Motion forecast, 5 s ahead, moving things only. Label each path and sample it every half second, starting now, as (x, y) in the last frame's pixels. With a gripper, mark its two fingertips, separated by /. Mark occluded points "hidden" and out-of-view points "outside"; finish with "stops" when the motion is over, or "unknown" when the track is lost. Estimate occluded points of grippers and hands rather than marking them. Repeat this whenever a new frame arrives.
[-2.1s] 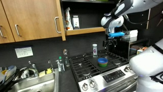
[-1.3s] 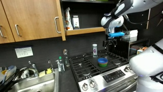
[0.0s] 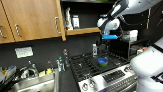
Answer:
gripper: (106, 50)/(98, 50) (104, 53)/(97, 54) (102, 54)/(95, 55) (102, 57)/(96, 58) (102, 57)/(95, 59) (100, 58)/(94, 60) (101, 58)/(95, 59) (101, 58)/(95, 59) (100, 60)/(96, 61) (99, 61)/(99, 61) (99, 61)/(99, 61)

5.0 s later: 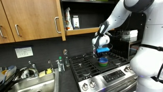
blue bowl: (103, 61) (102, 61) (102, 60) (102, 59) (103, 57) (104, 53) (104, 48) (102, 43) (99, 38) (99, 33) (99, 31)
gripper: (99, 61)/(99, 61) (99, 59)/(98, 59) (98, 58)/(98, 58) (99, 57)/(98, 57) (99, 55)/(99, 55) (100, 51)/(99, 51) (101, 47)/(100, 47) (98, 42)/(98, 42) (98, 37)/(97, 37) (97, 32)/(96, 32) (97, 31)/(96, 32)

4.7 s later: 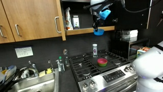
blue bowl: (99, 32) (99, 31) (97, 24) (94, 18) (93, 19) (93, 22) (92, 23) (92, 25) (91, 25) (91, 25) (90, 24)
gripper: (97, 31)/(96, 32) (97, 31)/(97, 31) (96, 23)/(96, 23) (93, 16)/(93, 16) (93, 18)/(93, 19) (92, 20)/(91, 21) (91, 22)/(91, 22) (91, 23)/(91, 23) (90, 24)/(90, 25) (90, 25)/(90, 25) (90, 22)/(89, 22)

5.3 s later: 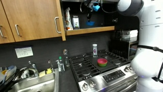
blue bowl: (90, 23) (90, 24) (89, 26) stops
gripper: (89, 22)/(89, 22) (89, 22)/(88, 23) (89, 22)/(88, 23) (89, 22)/(88, 23) (91, 24)/(89, 26) (92, 25)/(90, 27) (92, 25)/(90, 27) (92, 24)/(90, 26) (94, 19)/(91, 21) (97, 24)/(94, 26) (99, 32)/(96, 34)

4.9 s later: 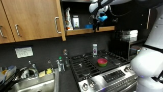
gripper: (98, 30)/(95, 33) (101, 38)/(98, 40) (102, 45)/(99, 47) (103, 46)/(99, 48) (103, 46)/(99, 48) (103, 50)/(99, 52) (103, 57)/(99, 58) (102, 59)/(98, 61) (101, 59)/(96, 61) (100, 60)/(96, 61) (99, 61)/(95, 62)

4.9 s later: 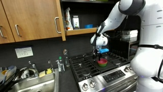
pink bowl: (102, 62) (102, 62) (101, 61) (101, 61) (101, 61) (101, 61) (101, 61) (101, 61) (100, 61) stops
green bowl: (102, 63) (102, 63) (101, 62) (101, 62) (101, 62) (101, 62) (101, 62) (101, 62) (100, 62) stops
gripper: (99, 61)/(95, 62) (98, 62)/(96, 63) (98, 61)/(96, 62) (98, 60)/(95, 61) (97, 60)/(97, 60) (99, 60)/(96, 61) (99, 60)/(96, 61) (99, 60)/(96, 61) (97, 61)/(97, 61) (97, 61)/(97, 61) (97, 59)/(97, 59)

